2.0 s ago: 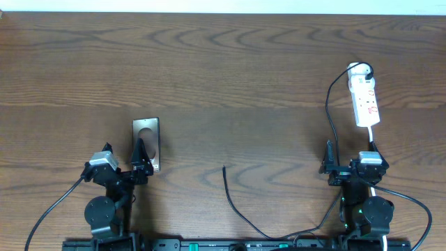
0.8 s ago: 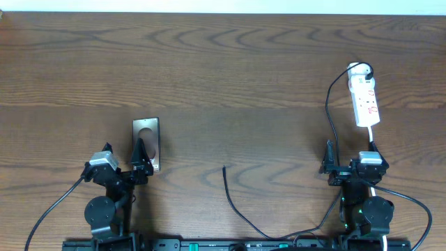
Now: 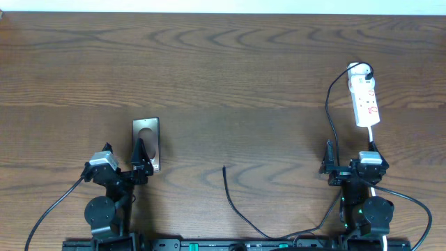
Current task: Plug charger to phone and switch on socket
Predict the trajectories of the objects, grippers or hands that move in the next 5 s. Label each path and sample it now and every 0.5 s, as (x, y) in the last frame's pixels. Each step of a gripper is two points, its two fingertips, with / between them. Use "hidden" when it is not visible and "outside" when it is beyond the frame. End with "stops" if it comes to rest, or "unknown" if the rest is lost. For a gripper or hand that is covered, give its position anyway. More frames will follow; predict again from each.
robot's left gripper: (113, 145)/(141, 141) (113, 145)/(141, 141) (113, 145)/(141, 141) (112, 145)/(141, 141) (115, 145)/(143, 141) (111, 131)/(142, 129) (110, 98)/(142, 99) (112, 106)/(143, 107) (130, 108)/(151, 110) (125, 111)/(159, 112) (131, 125)/(164, 125)

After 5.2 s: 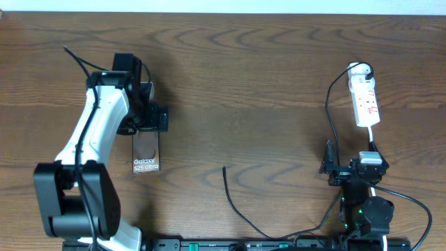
robot's left gripper: (132, 130)/(165, 129) (134, 141)/(166, 140) (130, 144)/(161, 141) (132, 147)/(163, 144) (131, 145)/(162, 143) (131, 144)/(162, 142) (133, 144)/(164, 143) (132, 145)/(163, 145) stops

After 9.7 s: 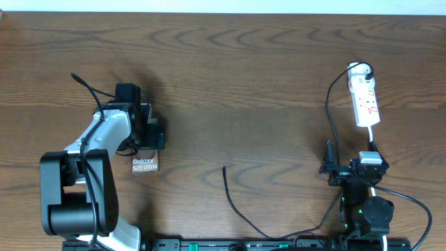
Galaxy smartphone: (145, 145) (144, 145) (144, 145) (143, 145) (143, 145) (143, 145) (144, 147) (146, 137) (156, 133) (175, 132) (188, 136)
robot's left gripper: (131, 146)/(160, 145) (132, 146)/(159, 145) (133, 146)/(159, 145) (135, 145)/(157, 145) (135, 145)/(157, 145) (135, 145)/(157, 145) (135, 147)/(157, 147) (134, 137)/(157, 136) (144, 134)/(166, 130) (169, 137)/(185, 124) (185, 147)/(193, 124)

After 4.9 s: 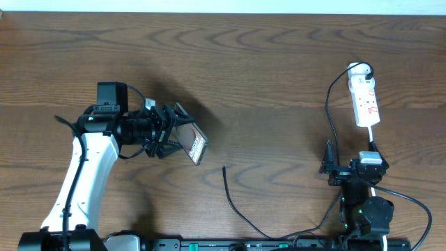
Galaxy smartphone: (187, 134) (192, 144) (198, 142) (199, 142) (199, 141) (192, 143) (185, 144) (181, 146) (185, 148) (193, 152) (204, 158)
robot's left gripper: (183, 142)/(192, 121) (190, 152)/(195, 126) (197, 151)/(200, 124) (199, 151)/(201, 122) (199, 151)/(201, 122) (193, 153)/(196, 126) (184, 155)/(190, 129) (176, 158)/(181, 132) (183, 159)/(189, 134) (187, 162)/(195, 138) (198, 169)/(209, 146)
robot's right gripper: (330, 141)/(370, 143) (330, 141)/(370, 143) (330, 141)/(370, 143) (331, 141)/(370, 143) (329, 141)/(369, 143) (306, 147)/(334, 139) (295, 145)/(308, 136) (288, 128)/(293, 127) (255, 138)/(260, 145) (228, 153)/(237, 159) (217, 159)/(228, 164)

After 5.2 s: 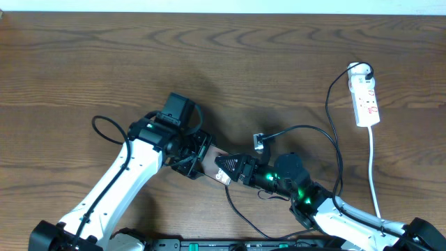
Galaxy smartphone: (208, 160) (217, 162) (221, 164) (220, 164) (220, 163) (222, 160) (232, 146) (248, 133) (269, 122) (264, 107) (245, 107)
robot's left gripper: (204, 170)/(215, 147) (211, 171)/(223, 149) (214, 173)/(227, 151) (215, 172)/(228, 150) (216, 173)/(229, 150) (221, 170)/(229, 156) (206, 165)/(222, 139) (187, 138)/(206, 116) (197, 102)/(212, 94) (201, 84)/(209, 69) (203, 87)/(209, 67)
robot's right gripper: (217, 159)/(227, 164) (217, 160)/(227, 166) (218, 161)/(227, 166) (219, 161)/(225, 165) (223, 164)/(223, 164) (223, 165)/(223, 165) (229, 158)/(229, 158) (256, 131)/(256, 131) (275, 126)/(275, 126) (269, 108)/(269, 108) (250, 111)/(250, 111)

